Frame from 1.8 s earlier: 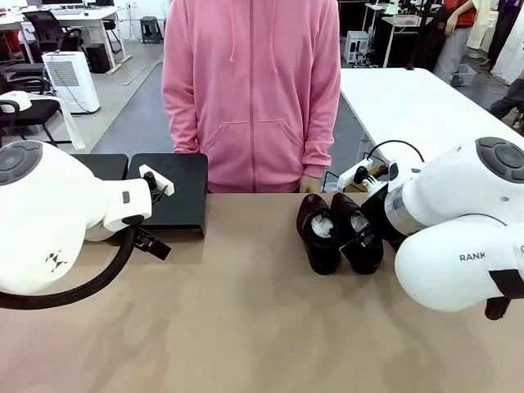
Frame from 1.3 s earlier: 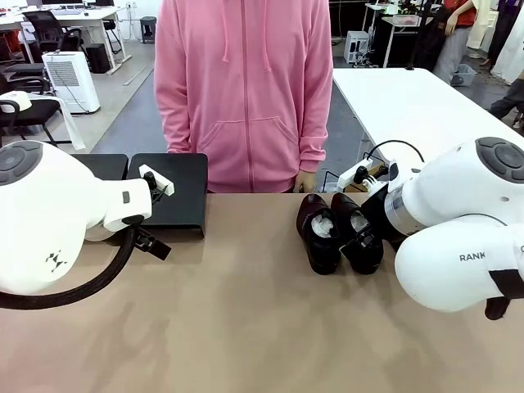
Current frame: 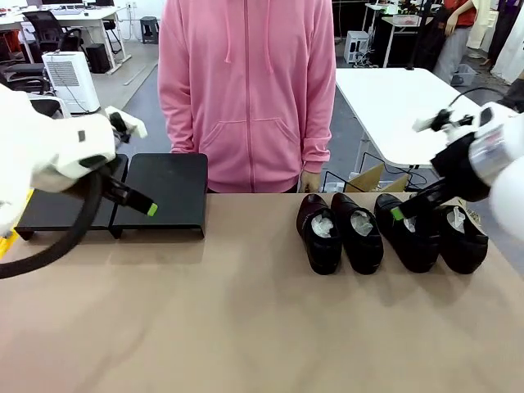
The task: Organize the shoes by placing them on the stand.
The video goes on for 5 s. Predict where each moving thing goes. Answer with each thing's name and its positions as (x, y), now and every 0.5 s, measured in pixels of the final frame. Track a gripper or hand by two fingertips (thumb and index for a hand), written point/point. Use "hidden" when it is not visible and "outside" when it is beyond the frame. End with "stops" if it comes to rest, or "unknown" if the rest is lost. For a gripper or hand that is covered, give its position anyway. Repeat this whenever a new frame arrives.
dark burgundy leather shoe: (319, 233) (319, 233) (319, 233) (319, 233) (315, 219) (303, 185) (278, 126) (255, 105) (265, 98) (274, 93) (272, 92)
brown wooden shoe brush: hidden hidden hidden hidden hidden hidden hidden (237, 88) (244, 91) (255, 79) (257, 75)
hand on the left: outside outside outside outside outside outside outside (246, 70)/(239, 88) (253, 75)/(244, 94) (267, 61)/(259, 79) (269, 58)/(261, 76)
hand on the right: (301, 192)/(309, 200) (303, 191)/(310, 197) (309, 182)/(317, 186) (326, 176)/(343, 181) (315, 176)/(337, 181) (286, 166)/(309, 171) (271, 111)/(278, 123) (270, 102)/(257, 124) (287, 92)/(271, 113) (295, 89)/(278, 109) (293, 89)/(276, 109)
robot's left gripper: (150, 209)/(118, 192) (100, 179)/(72, 171) (102, 180)/(73, 174) (98, 179)/(68, 172) stops
robot's right gripper: (431, 197)/(400, 211) (485, 184)/(458, 190) (488, 185)/(464, 188) (492, 185)/(467, 188) (492, 186)/(467, 189) (492, 186)/(467, 189) (492, 186)/(467, 189) (493, 188)/(466, 192) (492, 181)/(457, 189) (489, 180)/(453, 191) (478, 192)/(443, 200)

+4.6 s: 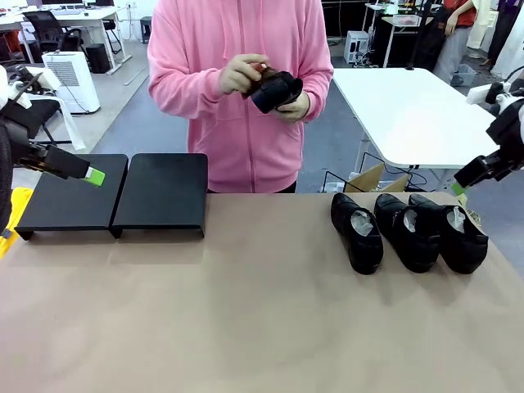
dark burgundy leather shoe: (276, 92) (270, 92) (271, 102) (272, 113) (271, 119) (269, 125) (270, 130) (272, 128) (271, 101) (276, 93) (283, 89)
black leather shoe: (409, 233) (409, 233) (409, 233) (408, 233) (407, 233) (406, 233) (405, 220) (404, 194) (409, 181) (392, 201) (340, 242)
brown wooden shoe brush: (258, 79) (257, 75) (249, 85) (243, 97) (252, 98) (261, 100) (264, 108) (255, 111) (243, 85) (249, 88) (256, 83)
hand on the left: (268, 59)/(260, 78) (269, 58)/(261, 76) (259, 75)/(248, 91) (251, 93)/(238, 107) (264, 93)/(251, 106) (276, 94)/(263, 106) (280, 103)/(266, 114) (271, 107)/(259, 120) (248, 80)/(246, 98) (251, 78)/(249, 97) (261, 69)/(258, 88)
hand on the right: (297, 90)/(278, 108) (292, 89)/(275, 109) (289, 99)/(281, 114) (288, 110)/(289, 120) (287, 109)/(291, 122) (286, 107)/(293, 124) (285, 108)/(292, 126) (287, 109)/(291, 127) (289, 92)/(289, 110) (296, 87)/(282, 108) (302, 87)/(287, 109)
robot's right gripper: (491, 179)/(455, 189) (472, 197)/(438, 205) (455, 208)/(433, 212) (442, 219)/(421, 222) (436, 229)/(416, 230) (429, 232)/(418, 233) (424, 233)/(423, 233) (432, 180)/(431, 180) (432, 181)/(431, 181) (418, 200)/(416, 200) (360, 261)/(358, 261)

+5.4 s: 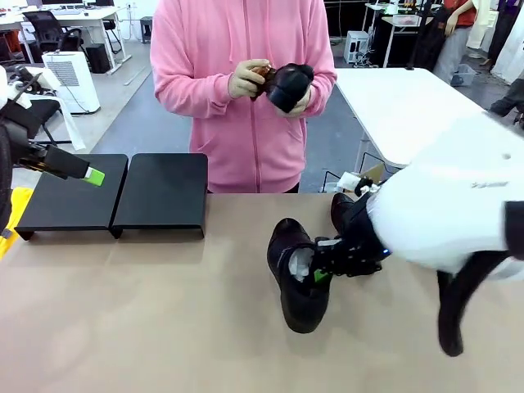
dark burgundy leather shoe: (289, 87) (284, 97) (293, 96) (297, 99) (303, 101) (305, 102) (308, 100) (311, 93) (312, 90) (312, 91) (316, 93)
black leather shoe: (299, 275) (282, 303) stops
brown wooden shoe brush: (261, 79) (263, 79) (268, 80) (269, 85) (276, 90) (275, 89) (276, 88) (279, 88) (284, 89) (294, 81) (298, 81)
hand on the left: (269, 62)/(264, 81) (269, 60)/(262, 80) (280, 61)/(273, 80) (287, 67)/(277, 83) (294, 76)/(284, 90) (290, 77)/(281, 91) (287, 76)/(280, 93) (288, 76)/(282, 94) (293, 83)/(289, 99) (303, 76)/(297, 93) (304, 73)/(301, 90)
hand on the right: (308, 87)/(291, 111) (306, 100)/(264, 102) (308, 102)/(271, 109) (314, 114)/(295, 128) (328, 108)/(305, 128) (324, 113)/(301, 127) (316, 114)/(296, 123) (307, 111)/(289, 115) (312, 112)/(290, 115) (310, 104)/(289, 110) (310, 104)/(289, 114)
robot's left gripper: (97, 180)/(67, 173) (97, 180)/(67, 173) (97, 180)/(67, 173) (97, 180)/(67, 173) (97, 180)/(67, 173) (136, 192)/(106, 185) (239, 243)/(198, 241) (281, 261)/(237, 259) (282, 266)/(236, 264) (321, 289)/(270, 291) (335, 296)/(288, 300)
robot's right gripper: (321, 278)/(319, 277) (303, 310)/(299, 308) (315, 301)/(294, 293) (334, 284)/(297, 268) (333, 291)/(294, 276) (344, 256)/(306, 237) (459, 209)/(421, 180) (521, 231)/(475, 199) (521, 226)/(476, 194) stops

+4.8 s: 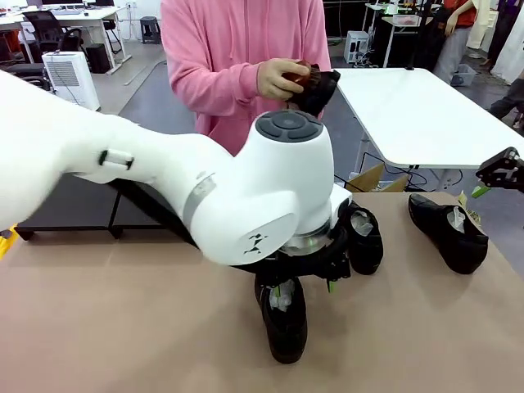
dark burgundy leather shoe: (313, 91) (320, 95) (319, 102) (312, 106) (306, 113) (313, 112) (311, 119) (303, 129) (296, 135) (308, 200) (312, 230)
black leather shoe: (281, 303) (281, 303) (281, 303) (281, 303) (280, 305) (215, 252) (148, 198) (126, 175) (128, 167) (131, 178) (136, 183)
brown wooden shoe brush: (300, 76) (294, 89) (267, 102) (277, 100) (303, 90) (286, 105) (242, 122) (220, 132) (219, 138) (221, 140) (227, 141)
hand on the left: (309, 71)/(302, 89) (296, 75)/(300, 91) (271, 94)/(265, 110) (290, 84)/(281, 99) (316, 75)/(306, 89) (294, 91)/(291, 108) (245, 111)/(247, 130) (221, 122)/(224, 141) (221, 128)/(224, 147) (223, 130)/(222, 150) (229, 132)/(227, 152)
hand on the right: (309, 100)/(289, 107) (311, 109)/(290, 124) (332, 106)/(305, 124) (343, 111)/(317, 129) (338, 114)/(315, 129) (332, 117)/(311, 129) (324, 108)/(299, 134) (308, 104)/(296, 134) (288, 111)/(303, 127) (299, 178)/(326, 189) (306, 206)/(331, 219)
robot's left gripper: (330, 287)/(281, 291) (341, 305)/(294, 308) (324, 313)/(290, 314) (310, 314)/(301, 315) (305, 315)/(303, 315) (261, 276)/(259, 276) (162, 200)/(160, 200) (127, 189)/(125, 188) (138, 179)/(137, 179) (141, 185)/(139, 185) (150, 182)/(133, 180)

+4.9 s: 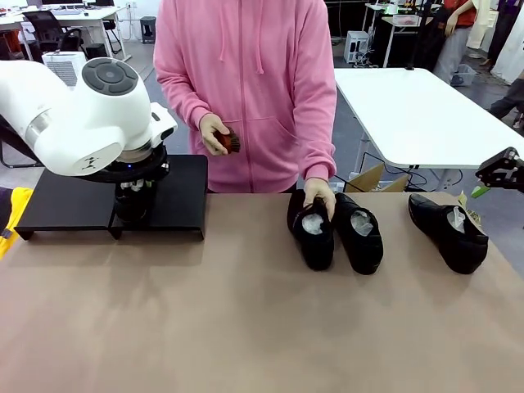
dark burgundy leather shoe: (358, 233) (358, 233) (358, 233) (358, 233) (358, 233) (358, 233) (344, 192) (331, 151) (305, 129) (275, 119) (267, 114)
brown wooden shoe brush: (226, 141) (229, 142) (225, 143) (222, 147) (230, 145) (237, 143) (234, 146) (230, 148) (233, 151) (233, 113) (253, 101)
hand on the left: (228, 132)/(226, 151) (232, 133)/(230, 152) (227, 134)/(227, 155) (224, 138)/(227, 158) (232, 136)/(234, 156) (240, 135)/(238, 156) (236, 137)/(235, 158) (232, 140)/(232, 160) (234, 144)/(235, 163) (237, 106)/(235, 121) (261, 86)/(254, 103)
hand on the right: (305, 205)/(331, 219) (309, 210)/(333, 221) (300, 191)/(322, 204) (285, 174)/(287, 178) (292, 185)/(296, 191) (343, 188)/(366, 196) (338, 160)/(340, 178) (333, 131)/(314, 160) (307, 110)/(290, 144) (283, 99)/(275, 138) (285, 96)/(274, 132)
robot's left gripper: (148, 183)/(135, 181) (159, 176)/(127, 173) (162, 181)/(123, 176) (163, 181)/(125, 176) (203, 184)/(160, 184) (205, 208)/(160, 211) stops
robot's right gripper: (521, 226)/(475, 195) (521, 226)/(475, 195) (521, 226)/(475, 195) (521, 226)/(475, 195) outside/(487, 203) outside outside outside outside (519, 245)/(473, 244) (495, 225)/(454, 228)

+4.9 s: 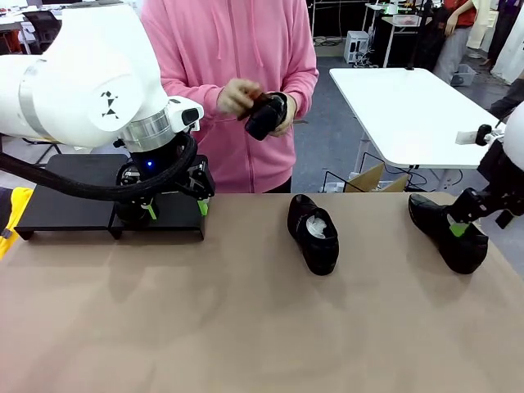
dark burgundy leather shoe: (266, 115) (272, 108) (272, 107) (279, 100) (280, 99) (277, 101) (275, 97) (280, 107) (279, 118) (277, 130) (279, 132)
black leather shoe: (449, 233) (449, 233) (449, 233) (449, 233) (449, 233) (449, 233) (450, 233) (454, 233) (469, 209) (476, 215) (457, 223)
brown wooden shoe brush: (251, 103) (259, 92) (266, 88) (263, 87) (259, 91) (259, 93) (264, 84) (264, 93) (269, 98) (273, 108) (273, 114)
hand on the left: (259, 88)/(252, 105) (269, 78)/(263, 95) (280, 74)/(271, 90) (276, 72)/(268, 88) (268, 75)/(260, 93) (266, 78)/(257, 95) (274, 69)/(266, 86) (274, 76)/(269, 94) (283, 84)/(272, 98) (291, 100)/(277, 111) (292, 107)/(277, 118)
hand on the right: (283, 97)/(273, 133) (290, 93)/(279, 126) (291, 92)/(279, 124) (297, 93)/(281, 119) (298, 94)/(279, 118) (296, 95)/(277, 120) (294, 94)/(280, 117) (295, 93)/(291, 126) (290, 98)/(301, 118) (291, 104)/(298, 122) (293, 103)/(298, 124)
robot's right gripper: (497, 227)/(456, 232) (493, 226)/(451, 228) (477, 216)/(438, 222) (457, 221)/(422, 226) (457, 230)/(422, 234) (449, 230)/(427, 232) (442, 232)/(438, 232) (445, 231)/(443, 231) (455, 203)/(453, 203) (466, 214)/(463, 214) (452, 215)/(449, 215)

